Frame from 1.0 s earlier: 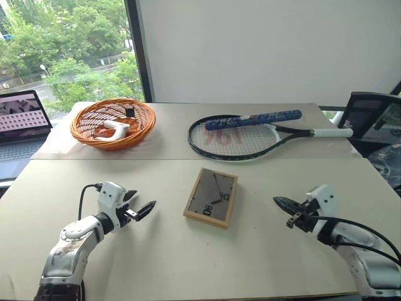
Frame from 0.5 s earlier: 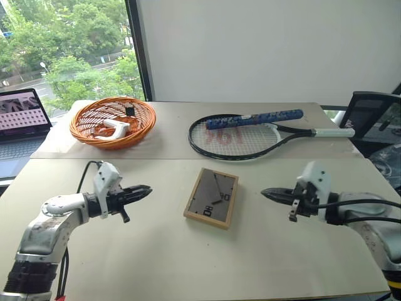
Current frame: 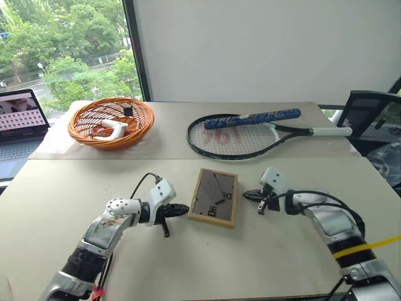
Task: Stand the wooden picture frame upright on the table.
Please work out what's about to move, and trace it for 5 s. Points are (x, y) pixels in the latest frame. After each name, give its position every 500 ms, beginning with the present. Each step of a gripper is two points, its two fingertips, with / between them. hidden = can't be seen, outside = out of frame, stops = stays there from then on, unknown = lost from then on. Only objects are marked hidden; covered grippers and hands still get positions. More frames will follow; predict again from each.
wooden picture frame: (214, 197) (216, 198) (216, 198) (216, 198) (221, 197) (216, 194) (216, 186) (219, 180) (218, 179) (215, 177) (214, 178)
left gripper: (189, 209)/(189, 208) (190, 218)/(190, 216) (160, 186)/(159, 187) (195, 206)/(194, 208) (220, 204)/(216, 207) (222, 207)/(218, 210) (212, 202)/(209, 205) (213, 197)/(210, 200) (210, 192)/(207, 195) (206, 188)/(203, 191) (205, 189)/(201, 192)
right gripper: (242, 194)/(244, 193) (234, 194)/(235, 192) (251, 187)/(253, 186) (251, 198)/(253, 196) (242, 205)/(242, 203) (244, 200)/(245, 198) (241, 184)/(243, 179) (227, 175)/(230, 165) (229, 180)/(234, 162) (242, 168)/(250, 154) (238, 152)/(237, 174)

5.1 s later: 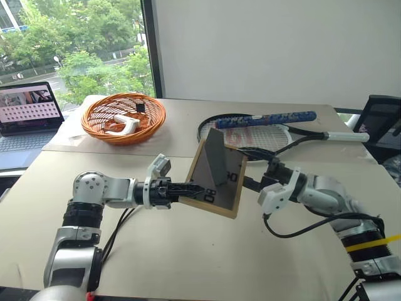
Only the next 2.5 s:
wooden picture frame: (214, 178) (212, 184) (222, 149) (218, 169) (217, 174) (217, 177)
left gripper: (204, 189)/(201, 193) (199, 192)/(194, 198) (152, 178)/(147, 167) (154, 193)/(144, 176) (156, 191)/(145, 174) (159, 191)/(147, 174)
right gripper: (237, 149)/(234, 177) (229, 165)/(231, 179) (226, 171)/(233, 161) (222, 191)/(228, 185) (224, 196)/(231, 188) (227, 201)/(236, 190)

